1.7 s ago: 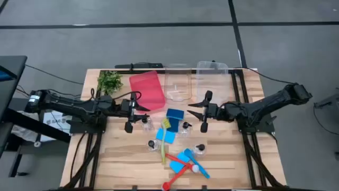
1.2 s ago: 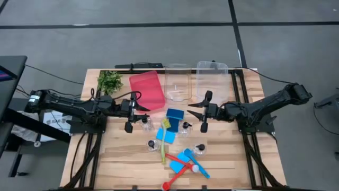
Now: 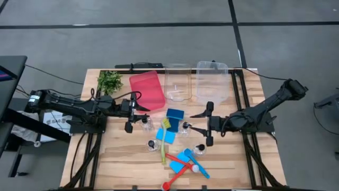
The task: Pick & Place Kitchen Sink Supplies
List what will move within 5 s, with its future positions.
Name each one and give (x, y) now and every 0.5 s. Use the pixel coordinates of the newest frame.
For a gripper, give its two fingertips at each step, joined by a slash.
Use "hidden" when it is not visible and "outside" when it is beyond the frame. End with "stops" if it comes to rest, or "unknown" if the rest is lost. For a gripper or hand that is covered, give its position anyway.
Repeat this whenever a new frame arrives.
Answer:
left gripper: (150, 110)/(150, 116) (149, 112)/(149, 119) (148, 113)/(148, 122) (147, 115)/(147, 125) (146, 117)/(146, 127) (144, 114)/(146, 123) (140, 106)/(146, 115) (142, 110)/(147, 123) (143, 111)/(148, 124) (145, 111)/(150, 124) (146, 112)/(151, 125)

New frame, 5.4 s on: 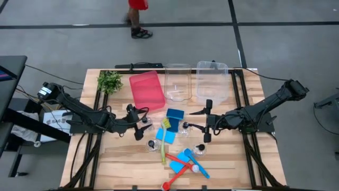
clear pump bottle: (147, 124) (147, 124) (147, 124) (147, 124) (148, 124) (148, 124) (147, 123) (144, 113) (141, 101) (142, 90) (146, 79)
left gripper: (147, 111)/(152, 124) (148, 112)/(152, 126) (148, 112)/(152, 126) (148, 113)/(152, 125) (148, 114)/(151, 123) (149, 116)/(150, 121) (149, 116)/(150, 121) (143, 106)/(144, 110) (135, 94)/(137, 97) (137, 83)/(139, 86) (141, 72)/(142, 74)
right gripper: (189, 114)/(188, 124) (189, 114)/(188, 124) (189, 114)/(188, 124) (189, 114)/(188, 124) (189, 113)/(188, 122) (189, 113)/(188, 123) (189, 113)/(188, 123) (189, 113)/(188, 123) (189, 113)/(188, 123) (188, 111)/(187, 120) (188, 109)/(187, 117)

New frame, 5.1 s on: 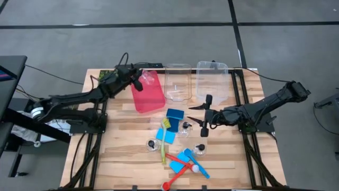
left gripper: (141, 70)/(143, 72) (143, 69)/(145, 72) (144, 69)/(146, 71) (145, 68)/(147, 71) (145, 68)/(147, 71) (145, 68)/(147, 71) (145, 68)/(147, 71) (145, 68)/(147, 71) (145, 65)/(149, 71) (143, 66)/(148, 73) (144, 79)/(148, 87)

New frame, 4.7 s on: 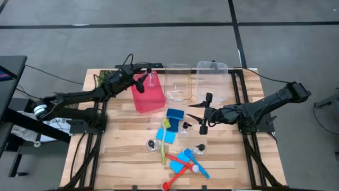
left gripper: (142, 67)/(148, 74) (146, 88)/(148, 95) (149, 109)/(149, 117) (153, 129)/(149, 139) (153, 133)/(148, 143) (154, 136)/(148, 146) (157, 137)/(151, 147) (157, 138)/(151, 147) (156, 140)/(153, 146) (155, 141)/(153, 145) (152, 139)/(150, 143)

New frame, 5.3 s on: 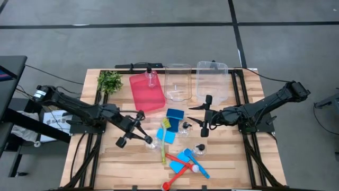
clear pump bottle: (153, 143) (148, 131) (135, 128) (123, 128) (122, 133) (123, 135) (123, 135) (124, 137) (125, 134) stops
left gripper: (149, 137)/(147, 141) (145, 119)/(144, 121) (145, 112)/(144, 113) (144, 120)/(143, 125) (141, 123)/(139, 131) (124, 130)/(122, 136) (116, 129)/(114, 135) (120, 129)/(117, 138) (121, 129)/(117, 139) stops

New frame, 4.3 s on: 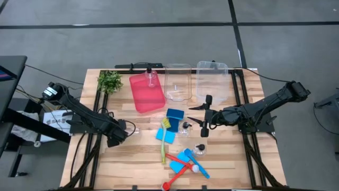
clear pump bottle: (126, 132) (127, 132) (128, 133) (131, 134) (137, 136) (142, 135) (147, 129) (149, 110) (145, 93) (140, 82) (136, 85)
left gripper: (121, 129)/(118, 139) (121, 131)/(119, 138) (121, 132)/(120, 136) (124, 134)/(122, 137) (127, 136)/(126, 140) (131, 135)/(131, 139) (135, 128)/(135, 131) (137, 112)/(138, 116) (134, 97)/(136, 100) (129, 86)/(130, 90) (128, 85)/(129, 88)

